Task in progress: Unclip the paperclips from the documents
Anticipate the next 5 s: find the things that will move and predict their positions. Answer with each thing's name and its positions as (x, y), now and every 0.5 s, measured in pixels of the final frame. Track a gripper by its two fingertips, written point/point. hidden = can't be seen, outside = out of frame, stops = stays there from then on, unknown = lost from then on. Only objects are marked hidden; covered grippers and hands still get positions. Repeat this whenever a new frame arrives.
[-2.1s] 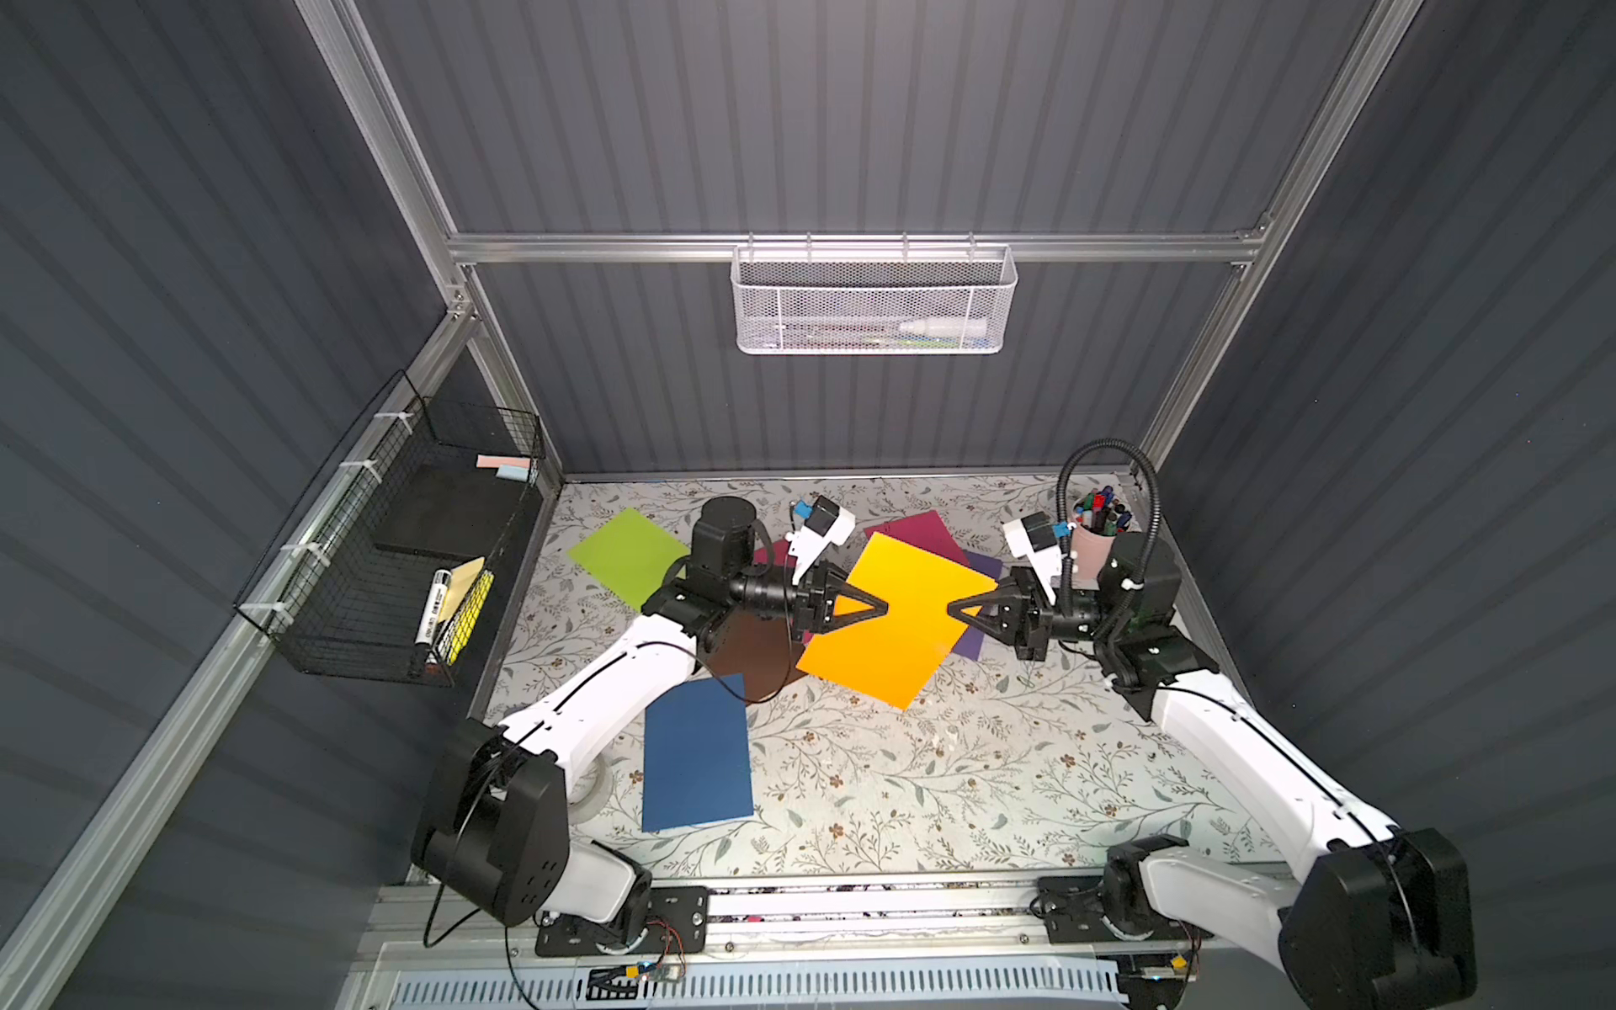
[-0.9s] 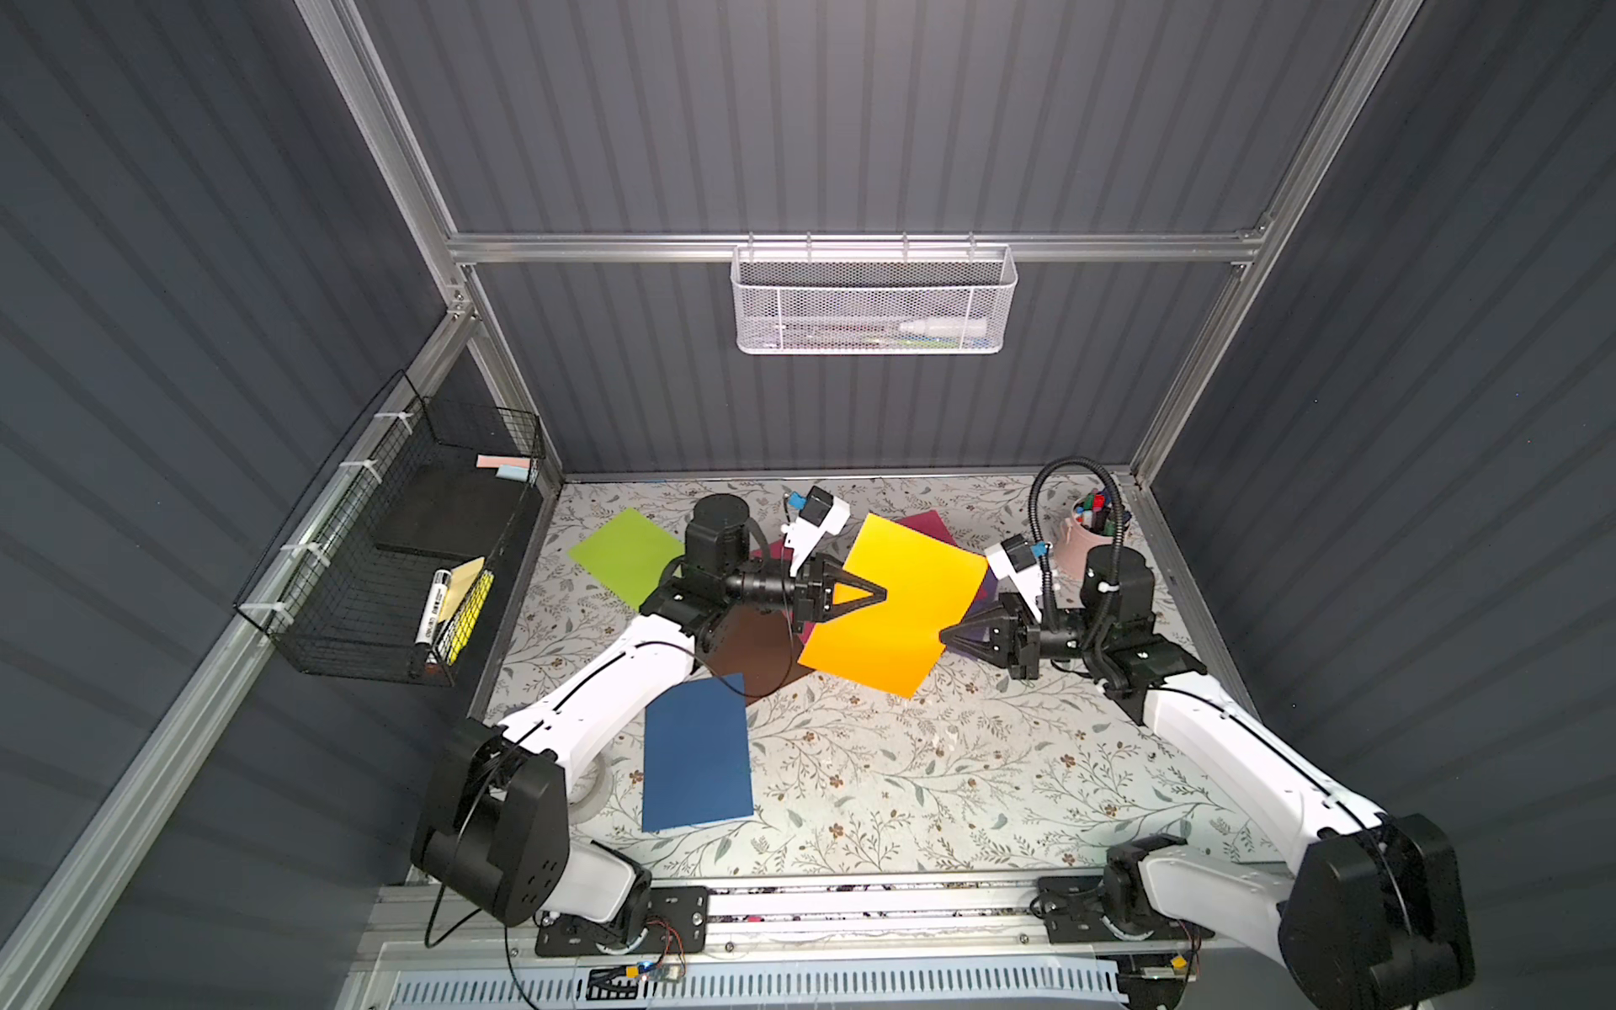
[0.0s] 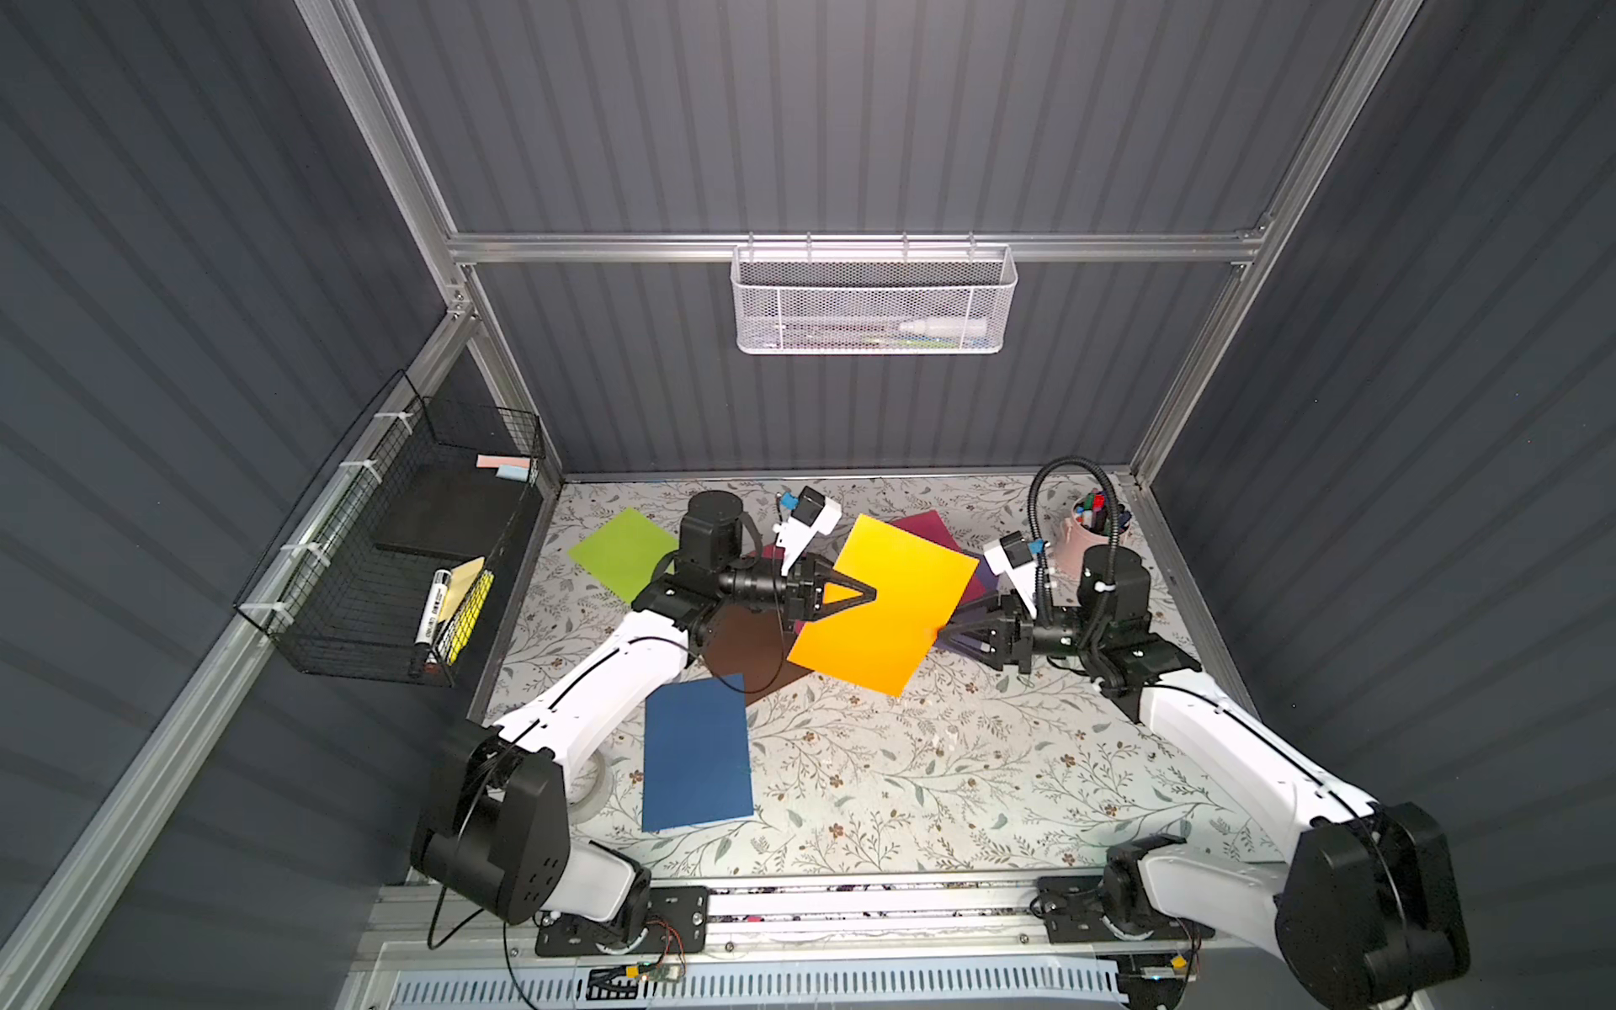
orange paper document: (884, 606) (881, 603) (883, 605) (884, 608) (886, 610) (886, 611) (888, 611) (873, 590) (808, 563) (703, 536) (672, 547)
left gripper: (876, 588)/(876, 596) (876, 588)/(876, 596) (876, 588)/(876, 596) (878, 588)/(878, 596) (879, 588)/(879, 596) (879, 590)/(879, 598) (879, 591)/(879, 598) (864, 573)/(864, 581) (802, 548)/(802, 555) (702, 518)/(702, 526) (663, 513)/(672, 529)
right gripper: (937, 629)/(937, 636) (924, 624)/(924, 631) (928, 627)/(928, 635) (929, 629)/(929, 636) (931, 631)/(931, 638) (934, 631)/(934, 639) (936, 629)/(936, 637) (953, 626)/(953, 633) (979, 635)/(978, 644) (1011, 657)/(1009, 669) (971, 654)/(967, 672)

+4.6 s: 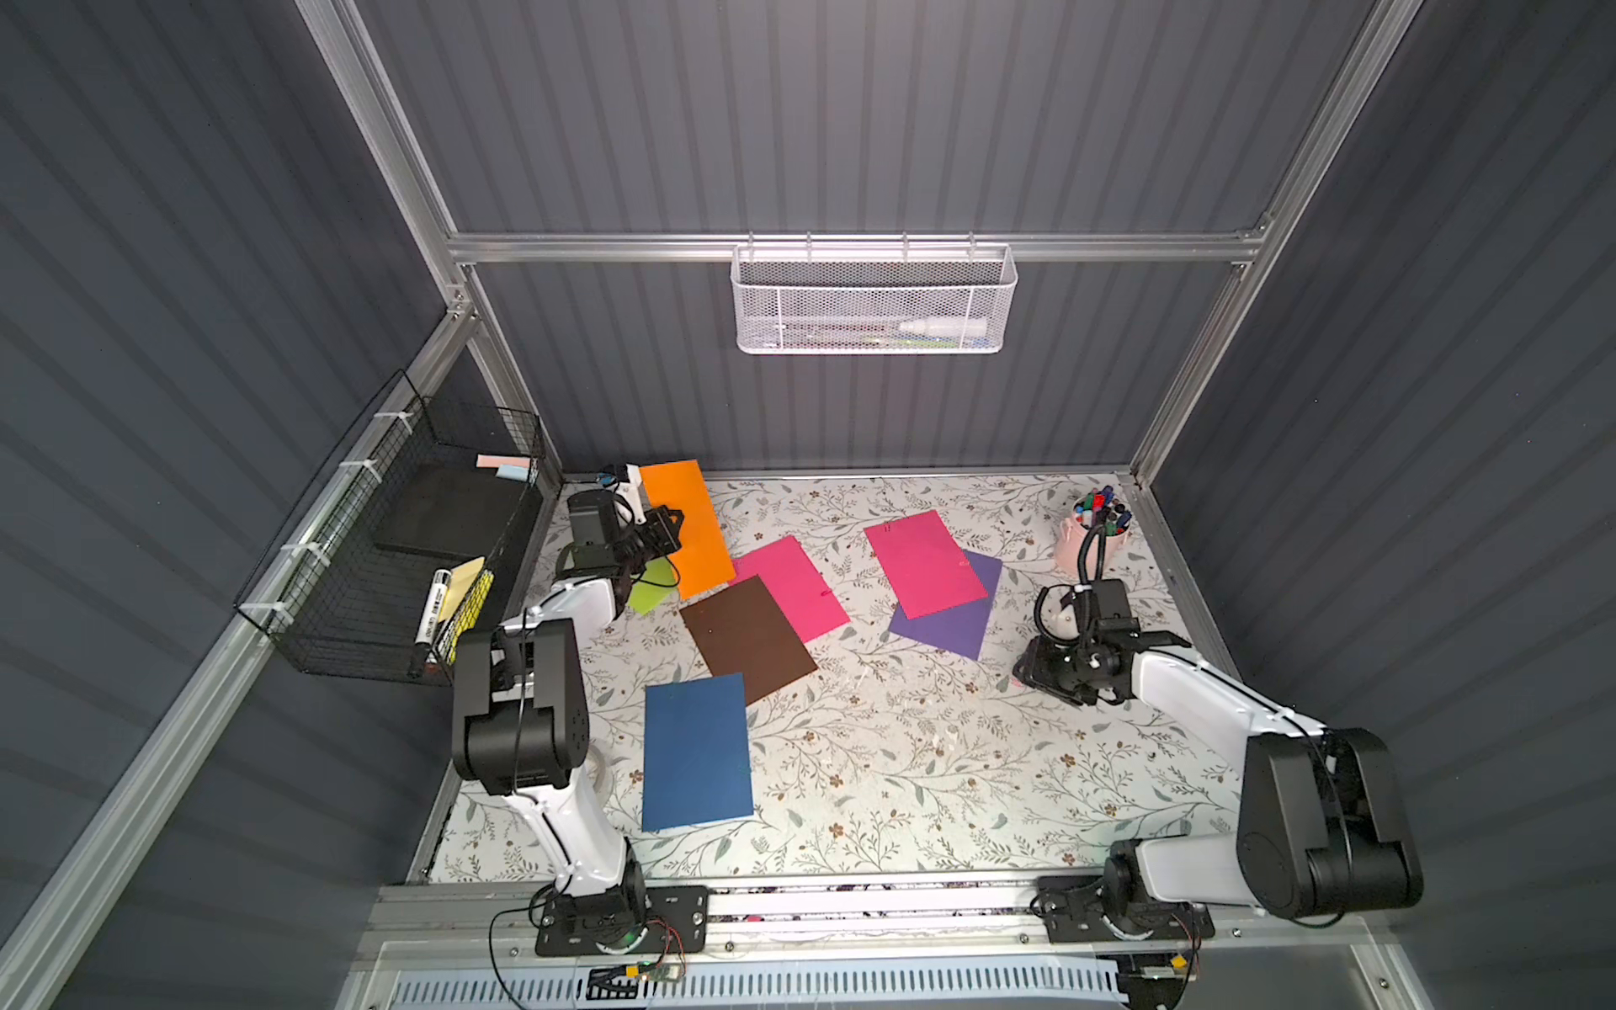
orange paper document: (682, 530) (669, 551) (660, 564) stops
brown paper document: (747, 639) (747, 639) (747, 639) (747, 639) (768, 651) (858, 742) (858, 742) (858, 742) (874, 712) stops
bright pink paper document: (785, 591) (785, 591) (785, 591) (785, 591) (798, 598) (856, 674) stops
left gripper: (682, 513)/(682, 520) (658, 513)/(669, 531) (680, 528)/(696, 555) (770, 566)/(783, 598) (831, 624)/(838, 659) (937, 710)/(934, 747) (881, 710)/(879, 747) (855, 728)/(857, 762) (858, 679)/(864, 707) (853, 669)/(861, 697) (853, 667)/(861, 697)
right gripper: (1018, 662)/(1015, 674) (959, 652)/(955, 671) (921, 643)/(918, 666) (912, 634)/(914, 656) (942, 636)/(944, 659) (952, 641)/(954, 664) (944, 646)/(947, 664) (909, 651)/(907, 674) (879, 649)/(876, 672) stops

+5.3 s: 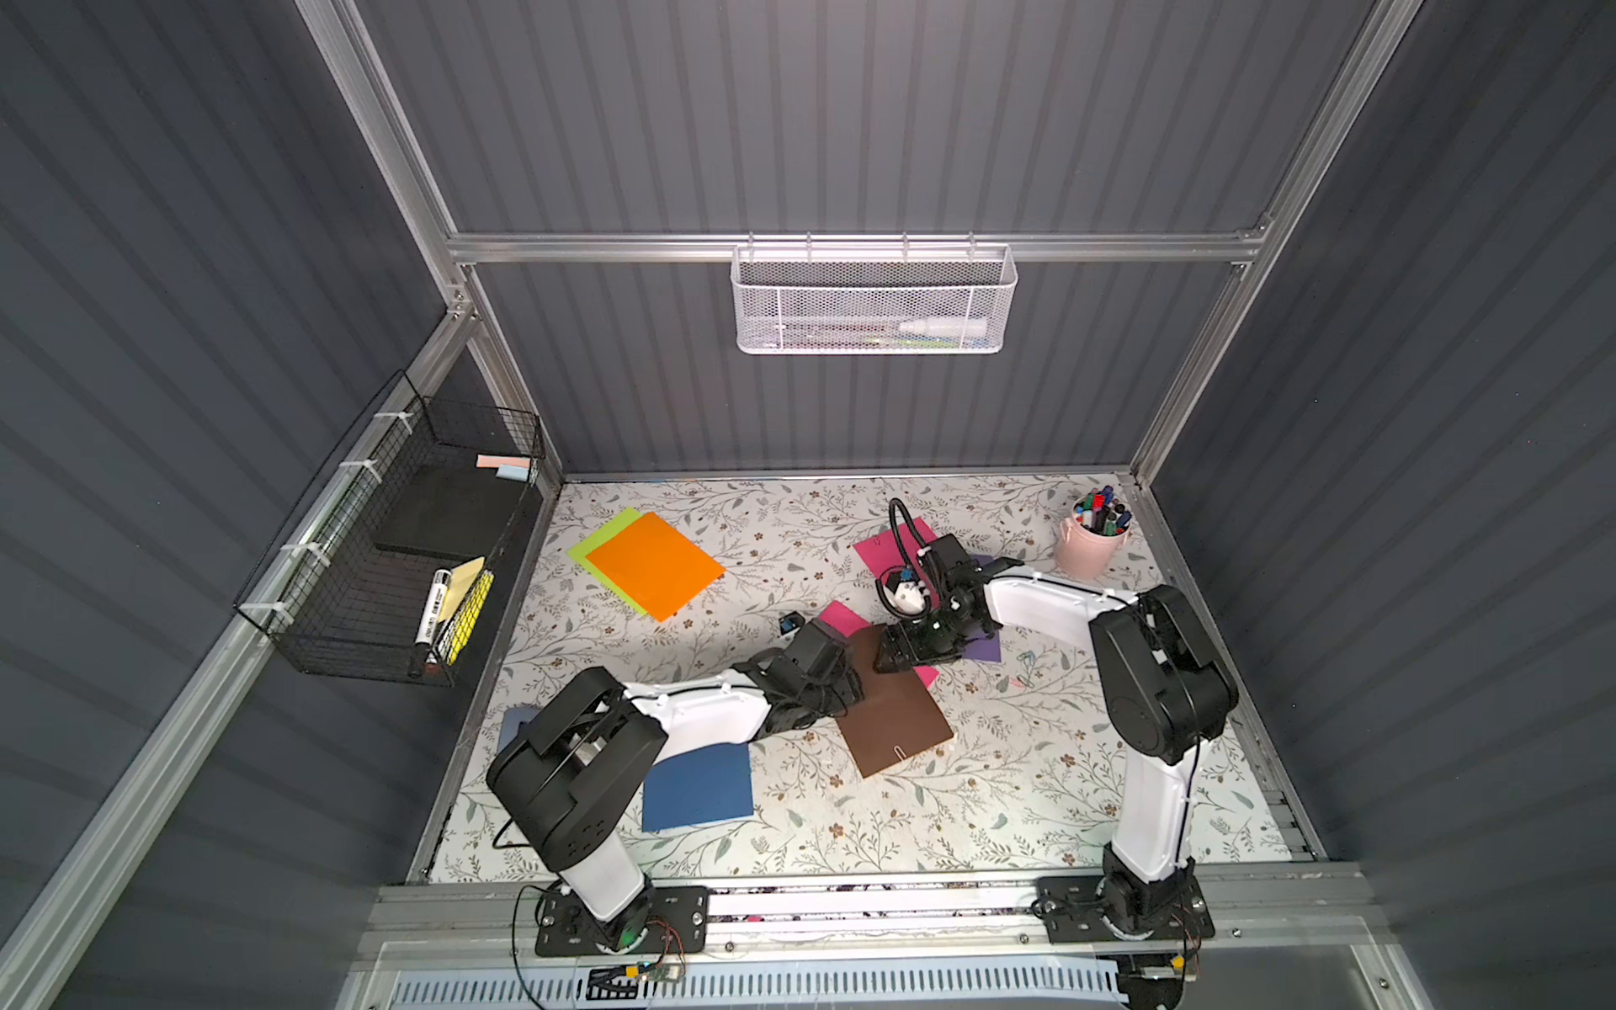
brown paper document: (879, 699) (876, 697) (877, 693) (878, 690) (878, 686) (874, 682) (869, 678) (862, 668) (842, 640) (847, 636) (880, 659)
bright pink paper document: (864, 669) (856, 656) (851, 656) (847, 655) (843, 654) (843, 653) (843, 652) (841, 658) (830, 690) stops
left gripper: (853, 667)/(861, 697) (853, 664)/(861, 694) (851, 662)/(858, 692) (848, 660)/(856, 689) (846, 657)/(853, 684) (846, 648)/(850, 668) (846, 639)/(848, 652) (844, 626)/(844, 633) (837, 599)/(837, 606) (851, 599)/(851, 606) (889, 626)/(889, 633)
right gripper: (879, 646)/(876, 669) (876, 651)/(871, 672) (880, 652)/(876, 670) (883, 653)/(880, 668) (886, 653)/(883, 666) (882, 650)/(881, 662) (879, 647)/(878, 657) (881, 643)/(882, 654) (907, 640)/(911, 652) (916, 616)/(924, 630) (912, 589)/(909, 610)

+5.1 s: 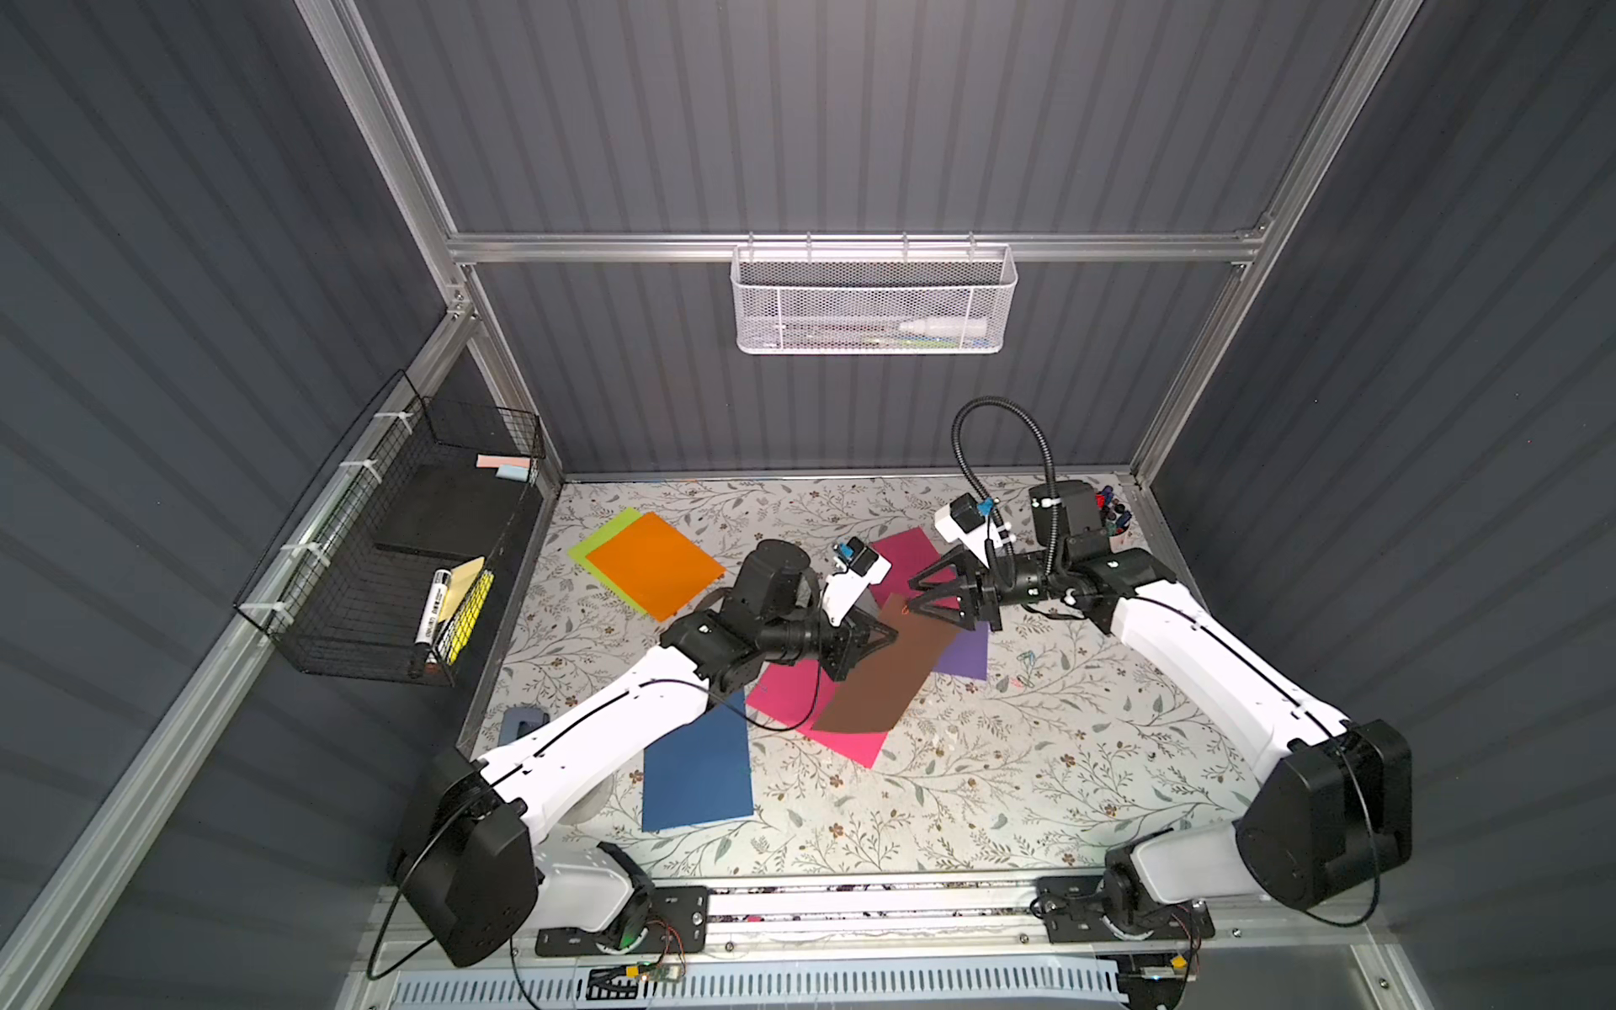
brown paper document: (886, 664) (891, 664) (901, 674) (904, 677) (884, 674) (880, 633) (865, 609) (784, 567) (714, 564) (694, 568) (694, 568)
left gripper: (896, 631)/(896, 639) (901, 636)/(901, 644) (901, 636)/(901, 644) (904, 636)/(904, 644) (901, 646)/(901, 654) (889, 603)/(889, 611) (864, 576)/(864, 583) (757, 534)/(758, 542) (681, 529)/(687, 541) (708, 534)/(723, 565) (793, 588)/(807, 625)
right gripper: (912, 583)/(906, 606) (917, 601)/(917, 611) (919, 603)/(919, 611) (922, 601)/(922, 609) (939, 573)/(939, 581) (988, 631)/(986, 640) (1009, 650)/(1009, 664) (1003, 647)/(1003, 663) (976, 651)/(976, 671) (922, 651)/(921, 671) (884, 640)/(881, 661)

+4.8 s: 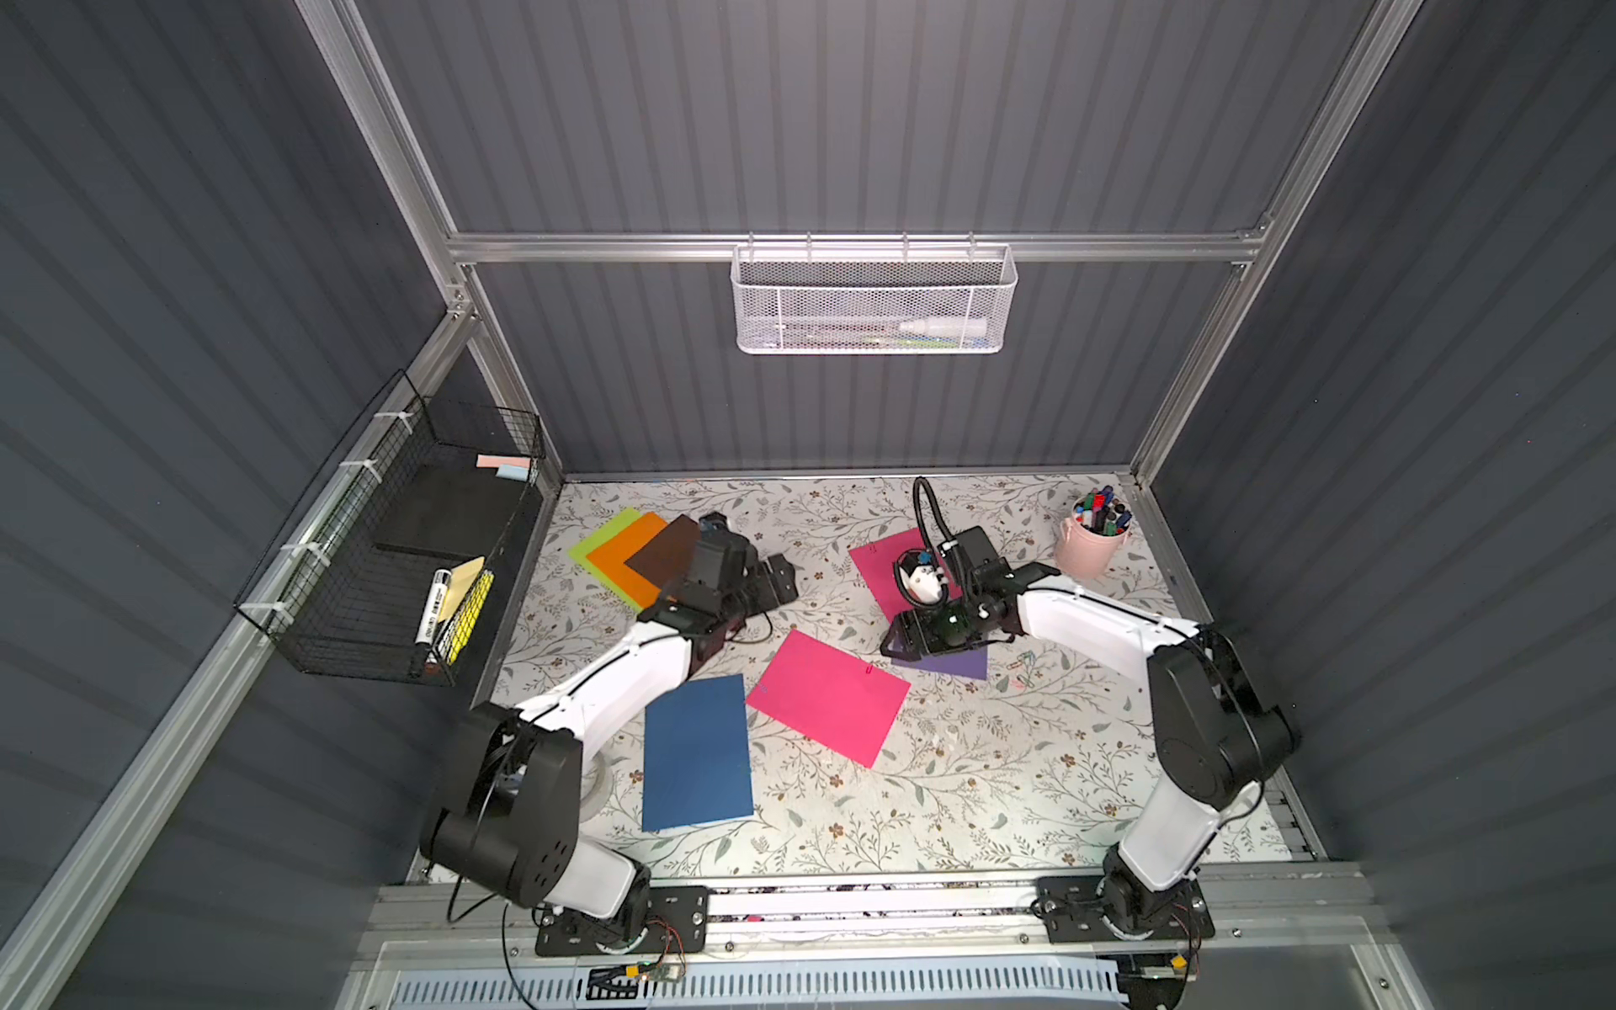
bright pink paper document: (828, 697) (828, 697) (835, 690) (841, 684) (847, 679) (852, 678) (857, 677) (860, 674) (862, 667) (862, 652) (866, 641)
left gripper: (780, 555)/(795, 593) (818, 651)/(831, 689) (822, 645)/(833, 679) (825, 639)/(834, 669) (822, 631)/(830, 658) (815, 624)/(823, 649) (817, 624)/(824, 650) (816, 630)/(823, 657) (823, 626)/(829, 653) (828, 618)/(832, 641) (836, 603)/(838, 619)
right gripper: (886, 634)/(884, 654) (879, 651)/(876, 674) (874, 637)/(872, 659) (869, 622)/(867, 645) (862, 610)/(861, 633) (855, 609)/(854, 631) (853, 609)/(851, 632) (852, 612)/(849, 634) (845, 617)/(842, 637) (847, 612)/(844, 630) (855, 603)/(854, 616)

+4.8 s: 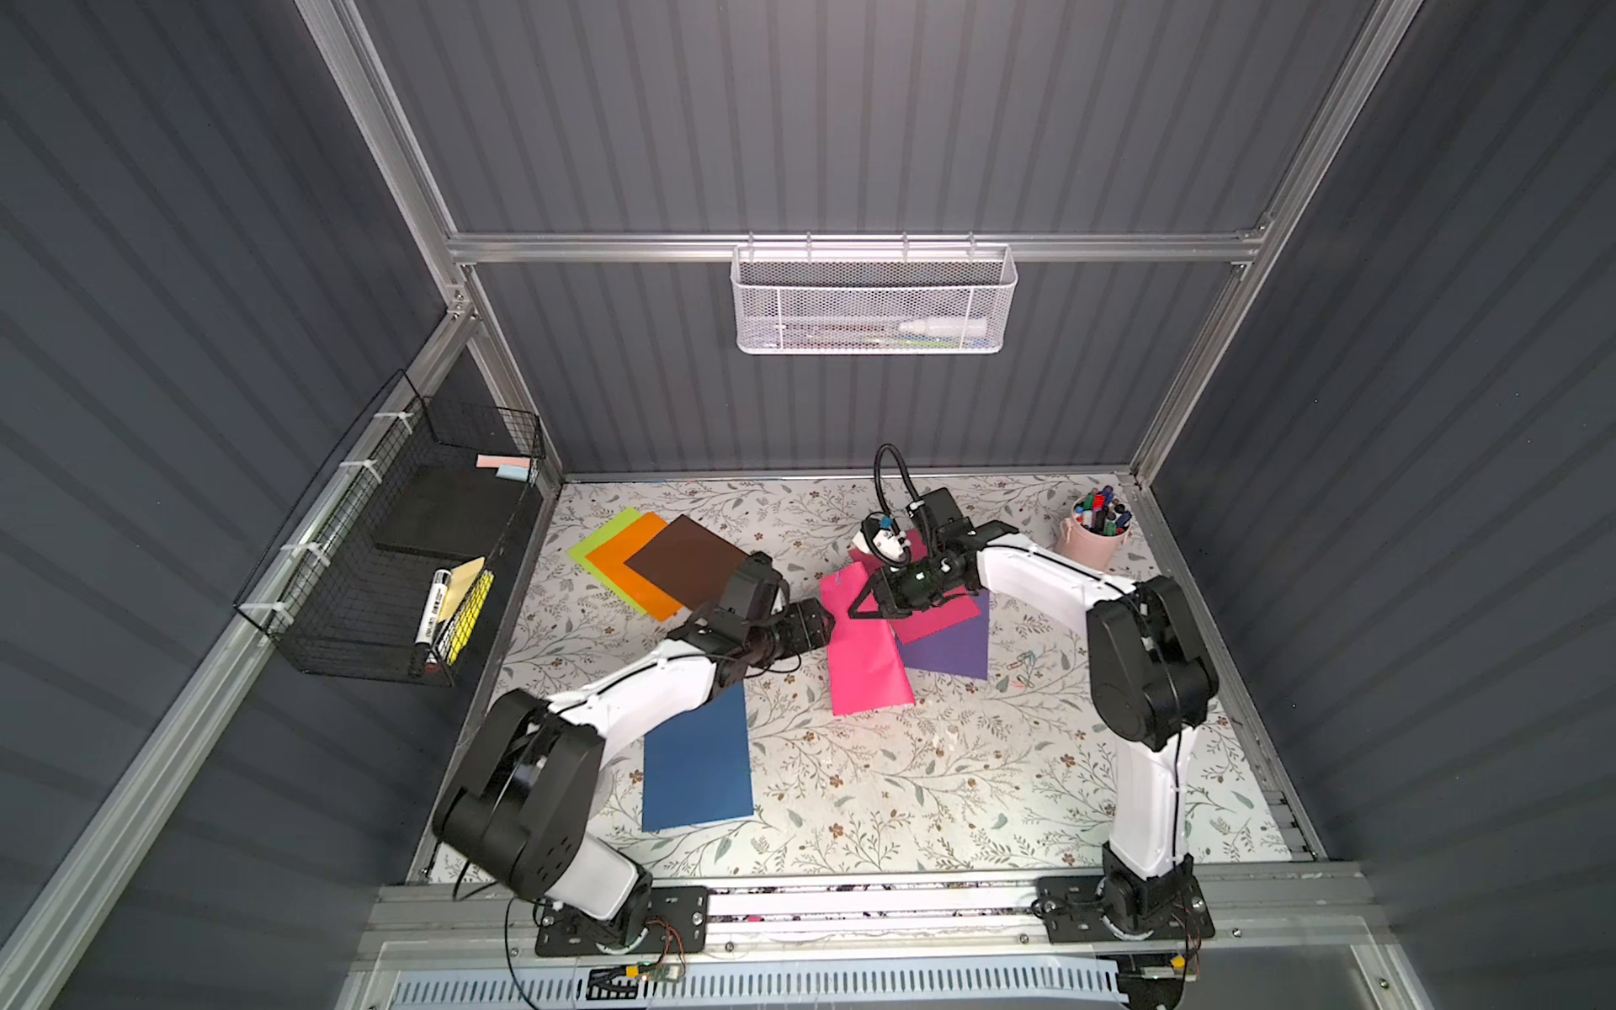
left gripper: (831, 609)/(833, 629) (843, 597)/(843, 607) (848, 590)/(848, 597) (845, 591)/(845, 599) (839, 593)/(839, 601) (854, 599)/(854, 607) (863, 611)/(863, 619) stops
right gripper: (853, 601)/(851, 616) (857, 605)/(857, 616) (853, 606)/(853, 616) (856, 605)/(859, 615) (896, 600)/(901, 612) (894, 558)/(893, 583) (875, 566)/(877, 586) (873, 587)/(876, 595) stops

